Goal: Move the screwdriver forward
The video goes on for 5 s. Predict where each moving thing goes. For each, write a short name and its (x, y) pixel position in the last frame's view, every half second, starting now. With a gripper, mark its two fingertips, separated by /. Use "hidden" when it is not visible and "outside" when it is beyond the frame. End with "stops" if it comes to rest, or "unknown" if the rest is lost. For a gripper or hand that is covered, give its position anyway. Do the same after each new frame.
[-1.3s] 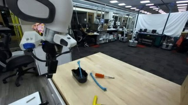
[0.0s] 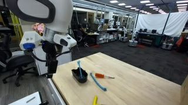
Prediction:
gripper: (51, 77)/(48, 67) (51, 77)/(48, 67) (57, 71)/(55, 60) (74, 61)/(74, 53) (84, 59)/(84, 52) (86, 59)/(88, 52) (95, 64)/(99, 59) (97, 69)/(100, 64) (100, 73)/(103, 67) (102, 76)/(105, 70) (103, 80)/(104, 76)

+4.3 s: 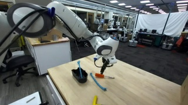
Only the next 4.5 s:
orange-handled screwdriver: (104, 76) (104, 76) (104, 77) (104, 75) (105, 72) (102, 80) (99, 87) (97, 90) (96, 90) (96, 89)
gripper: (102, 74)/(105, 68) (102, 79)/(104, 73) (103, 79)/(104, 77) (104, 78)/(105, 76) (105, 72)/(106, 70) (105, 79)/(106, 76) (98, 89)/(100, 86) (95, 94)/(97, 91) (94, 90)/(97, 88) (93, 91)/(96, 88)

